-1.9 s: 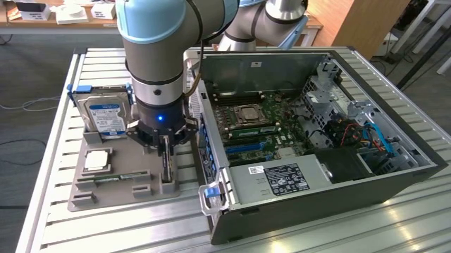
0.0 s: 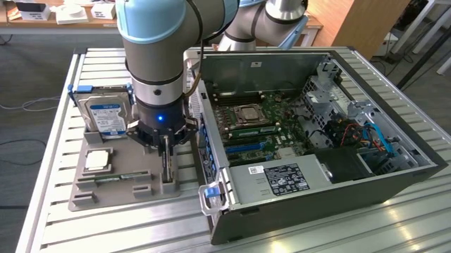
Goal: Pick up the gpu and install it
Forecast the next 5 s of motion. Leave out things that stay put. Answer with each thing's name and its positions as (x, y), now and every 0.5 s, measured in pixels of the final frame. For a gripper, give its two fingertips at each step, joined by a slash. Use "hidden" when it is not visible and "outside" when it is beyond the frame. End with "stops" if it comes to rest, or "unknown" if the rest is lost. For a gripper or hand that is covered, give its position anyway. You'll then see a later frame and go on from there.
graphics card: (166, 158) (166, 153) (165, 148) (165, 143) (164, 138) (163, 130) (163, 122) (162, 111) (161, 101) (161, 91) (160, 83)
gripper: (170, 153)/(162, 153) (170, 150)/(162, 151) (170, 145)/(161, 146) (170, 139)/(161, 139) (169, 131)/(160, 132) (169, 124)/(159, 124) (168, 115)/(158, 116) (168, 106)/(157, 107) (167, 96)/(156, 97) (166, 86)/(155, 86) (166, 77)/(154, 77)

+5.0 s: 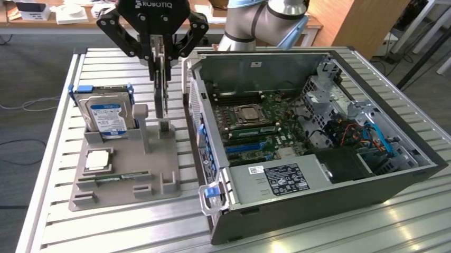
graphics card: (160, 83) (160, 83) (162, 83) (165, 82) (170, 82) (176, 81) (181, 81) (189, 80) (196, 80) (203, 80) (210, 79)
gripper: (166, 77)/(154, 77) (166, 77)/(154, 77) (167, 77)/(156, 77) (170, 77)/(159, 77) (174, 77)/(163, 77) (179, 76)/(168, 76) (186, 76)/(175, 76) (193, 75)/(182, 75) (200, 75)/(189, 75) (207, 74)/(196, 74) (213, 74)/(202, 74)

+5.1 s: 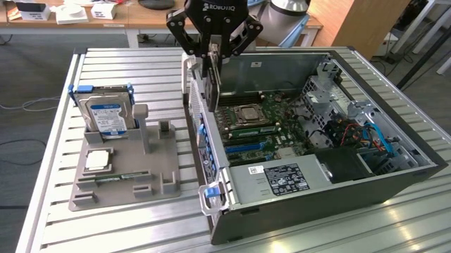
graphics card: (211, 79) (217, 79) (223, 78) (230, 78) (237, 77) (243, 77) (250, 76) (257, 76) (264, 75) (270, 75) (277, 75)
gripper: (214, 74)/(203, 74) (219, 74)/(209, 73) (225, 73)/(215, 73) (232, 72)/(222, 72) (238, 72)/(229, 72) (245, 71)/(235, 71) (251, 71)/(242, 71) (258, 70)/(249, 70) (265, 70)/(256, 70) (272, 69)/(263, 69) (279, 68)/(270, 68)

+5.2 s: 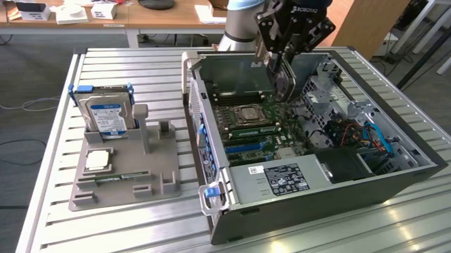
graphics card: (279, 74) (282, 75) (285, 76) (287, 77) (290, 78) (290, 81) (289, 84) (287, 88) stops
gripper: (282, 68)/(273, 68) (288, 68)/(280, 68) (295, 67)/(287, 67) (296, 67)/(288, 67) (295, 70)/(286, 70) (293, 74)/(285, 74) (292, 78)/(284, 78) (290, 81)/(282, 81) stops

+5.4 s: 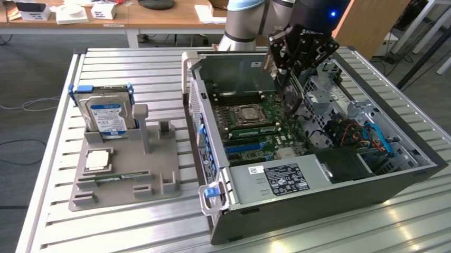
graphics card: (287, 89) (286, 88) (284, 88) (283, 87) (282, 86) (280, 86) (279, 85) (279, 85) stops

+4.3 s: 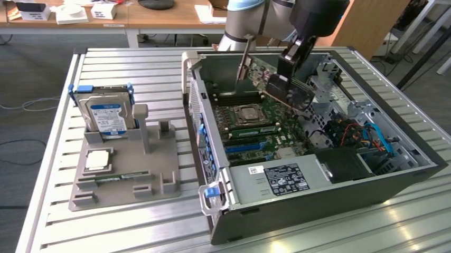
graphics card: (277, 84) (276, 85) (275, 85) (274, 85) (273, 86) (273, 87) (272, 88) (272, 89) stops

